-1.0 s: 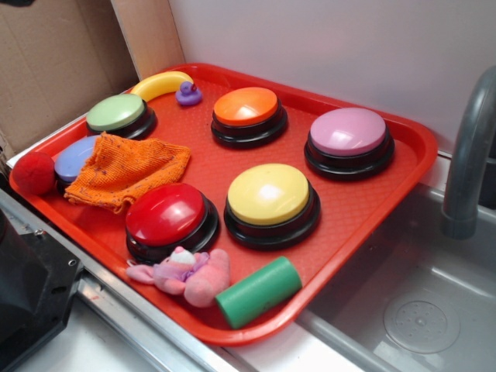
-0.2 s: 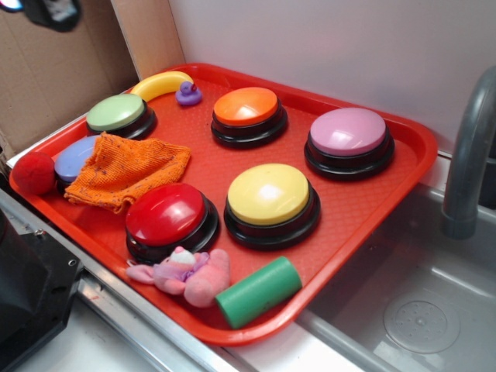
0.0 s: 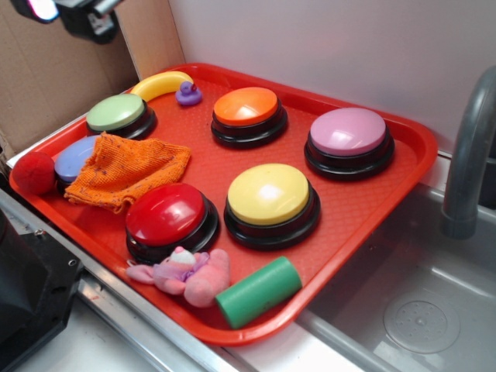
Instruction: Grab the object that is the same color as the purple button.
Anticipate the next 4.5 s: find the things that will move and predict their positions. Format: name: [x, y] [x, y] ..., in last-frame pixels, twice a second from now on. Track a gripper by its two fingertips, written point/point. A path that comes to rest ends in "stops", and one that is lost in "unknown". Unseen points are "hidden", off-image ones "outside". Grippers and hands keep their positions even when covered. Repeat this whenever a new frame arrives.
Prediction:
purple rubber duck: [188, 95] [188, 95] [188, 95] [188, 95] [188, 95] [186, 94] [181, 93] [172, 80] [171, 22] [186, 17]
robot's right gripper: [53, 21]/[100, 35] [96, 32]/[146, 44] [122, 53]/[172, 64] [137, 60]/[185, 68] [152, 80]/[198, 87] [163, 94]/[205, 100] [173, 96]/[203, 100] [160, 76]/[190, 78] [169, 29]/[201, 26] [183, 22]/[215, 20]

